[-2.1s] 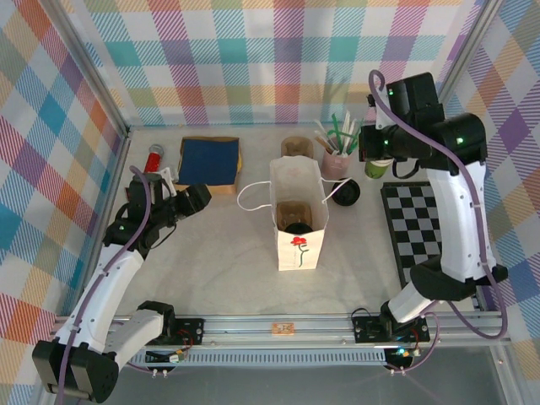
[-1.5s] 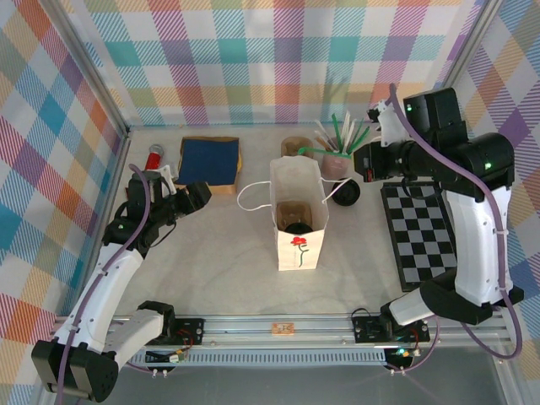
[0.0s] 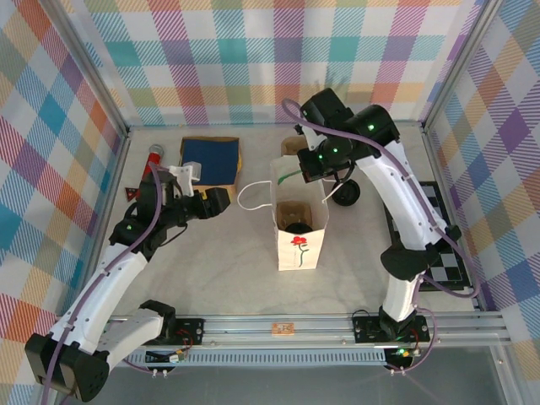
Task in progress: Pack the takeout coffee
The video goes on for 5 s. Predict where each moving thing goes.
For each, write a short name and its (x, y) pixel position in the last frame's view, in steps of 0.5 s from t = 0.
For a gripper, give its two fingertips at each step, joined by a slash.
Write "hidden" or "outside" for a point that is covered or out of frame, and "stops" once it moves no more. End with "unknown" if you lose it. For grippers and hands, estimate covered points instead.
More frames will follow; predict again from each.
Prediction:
green straw: (293, 175) (288, 182) (286, 188) (285, 192) (287, 197) (292, 205) (296, 212) stops
robot's left gripper: (215, 196)/(230, 194) (220, 198)/(235, 198) (221, 195)/(236, 197) (222, 197)/(237, 199) (221, 194)/(236, 196) (221, 195)/(235, 198) (220, 194)/(235, 196) (214, 179)/(231, 182) (209, 163)/(228, 164) (192, 151)/(212, 145) (169, 140)/(188, 131)
robot's right gripper: (309, 171)/(309, 171) (300, 177)/(300, 177) (296, 180)/(296, 180) (295, 183)/(295, 183) (293, 185)/(296, 184) (291, 185)/(302, 180) (295, 179)/(308, 174) (303, 167)/(321, 160) (324, 170)/(348, 162) (342, 176)/(371, 168) (351, 175)/(380, 169)

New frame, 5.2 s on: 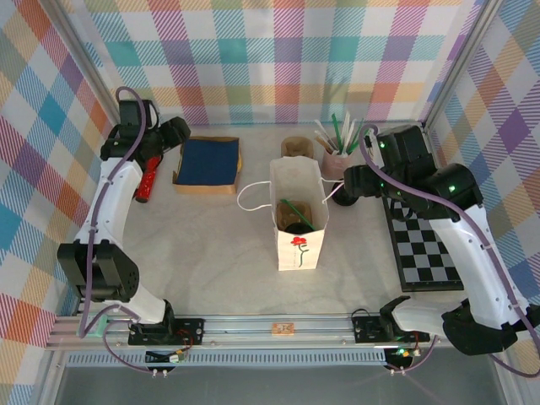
robot's left gripper: (165, 139)/(182, 129) (149, 144)/(163, 130) (174, 140)/(188, 129) (216, 146)/(231, 143) (224, 157)/(238, 156) (226, 162)/(238, 162) (227, 162)/(238, 161) (230, 161)/(239, 160) (230, 163)/(238, 163) (233, 161)/(235, 161) (232, 161)/(232, 161)
robot's right gripper: (353, 176)/(382, 172) (353, 183)/(382, 179) (351, 183)/(379, 180) (356, 186)/(384, 185) (366, 186)/(394, 191) (362, 187)/(388, 192) stops

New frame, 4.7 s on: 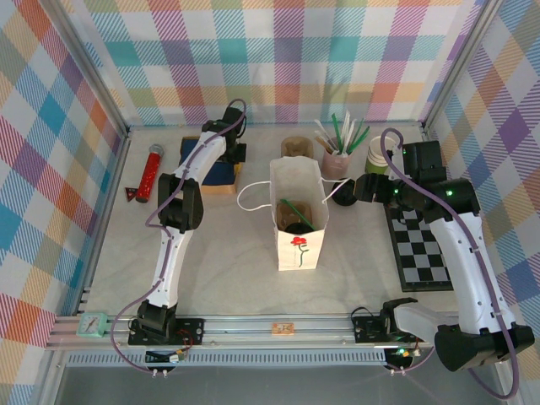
robot's left gripper: (233, 161)/(234, 161) (231, 157)/(232, 157) (238, 152)/(238, 152) (243, 149)/(243, 149) (235, 147)/(236, 147) (224, 149)/(225, 149) (206, 152)/(206, 152) (195, 149)/(214, 148) (213, 152)/(232, 157) (211, 159)/(229, 164) (211, 162)/(228, 168)

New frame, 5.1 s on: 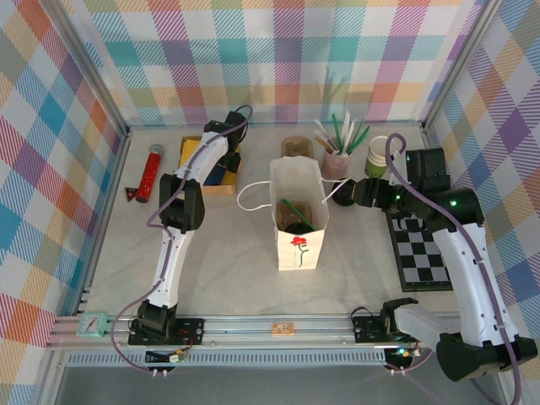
dark blue napkin: (213, 166) (213, 167) (212, 164) (214, 141) (233, 118) (252, 95) (266, 97) (281, 99) (289, 107) (303, 121) (307, 132)
robot's left gripper: (211, 163)/(227, 169) (217, 165)/(221, 167) (214, 149)/(217, 150) (210, 124)/(211, 124) (217, 108)/(217, 108) (240, 93)/(240, 93) (255, 88)/(255, 88) (270, 94)/(270, 94) (276, 104)/(277, 104) (291, 117)/(291, 117) (301, 124)/(301, 125)
robot's right gripper: (358, 192)/(380, 197) (358, 192)/(380, 196) (359, 192)/(381, 197) (359, 193)/(380, 197) (360, 193)/(381, 197) (361, 195)/(382, 199) (361, 193)/(384, 197) (346, 164)/(367, 161) (329, 128)/(340, 124) (324, 118)/(328, 118) (311, 121)/(312, 121)

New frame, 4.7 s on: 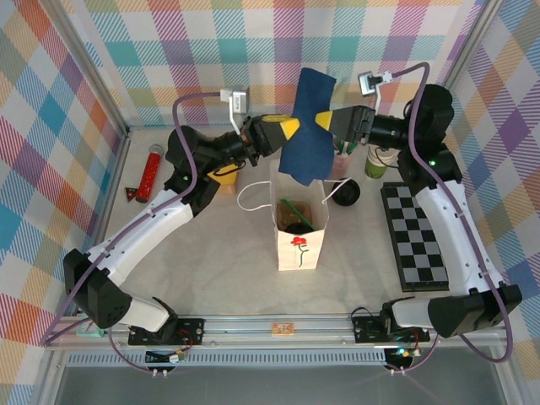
dark blue napkin: (309, 127) (306, 135) (304, 143) (301, 151) (301, 157) (299, 165) (298, 167) (295, 170) (291, 194) (287, 207) (287, 207)
robot's left gripper: (298, 122)/(298, 122) (303, 131)/(303, 131) (298, 133)/(301, 139) (280, 132)/(291, 141) (270, 140)/(284, 147) (267, 147)/(282, 154) (264, 159)/(277, 165) (268, 166)/(278, 170) stops
robot's right gripper: (317, 119)/(319, 119) (312, 121)/(313, 120) (315, 126)/(316, 125) (303, 140)/(303, 140) (305, 145)/(305, 145) (296, 159)/(297, 158) (296, 158)/(296, 158) (294, 164)/(295, 163) (289, 166)/(302, 162) (291, 166)/(308, 161) (290, 163)/(306, 156)

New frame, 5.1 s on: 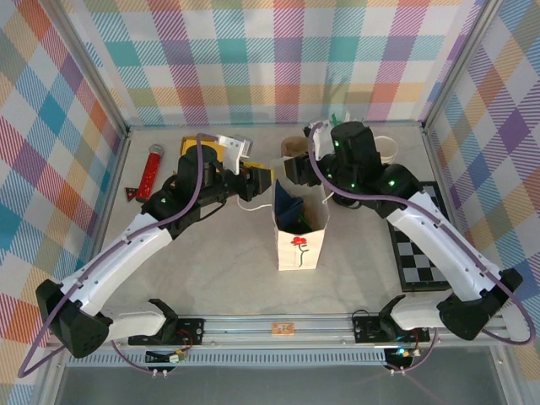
robot's left gripper: (264, 168)/(273, 172) (259, 169)/(269, 174) (257, 175)/(271, 181) (261, 178)/(275, 183) (267, 178)/(281, 183) (267, 180)/(281, 185) (267, 181)/(282, 185) (270, 175)/(285, 180) (271, 178)/(281, 181) (272, 176)/(275, 177) (269, 172)/(273, 173)
robot's right gripper: (287, 163)/(303, 156) (289, 184)/(307, 178) (292, 192)/(311, 186) (294, 202)/(314, 194) (296, 202)/(318, 193) (296, 201)/(318, 193) (300, 194)/(322, 187) (317, 170)/(342, 167) (321, 180)/(342, 178) (319, 184)/(326, 184) (320, 176)/(322, 176)

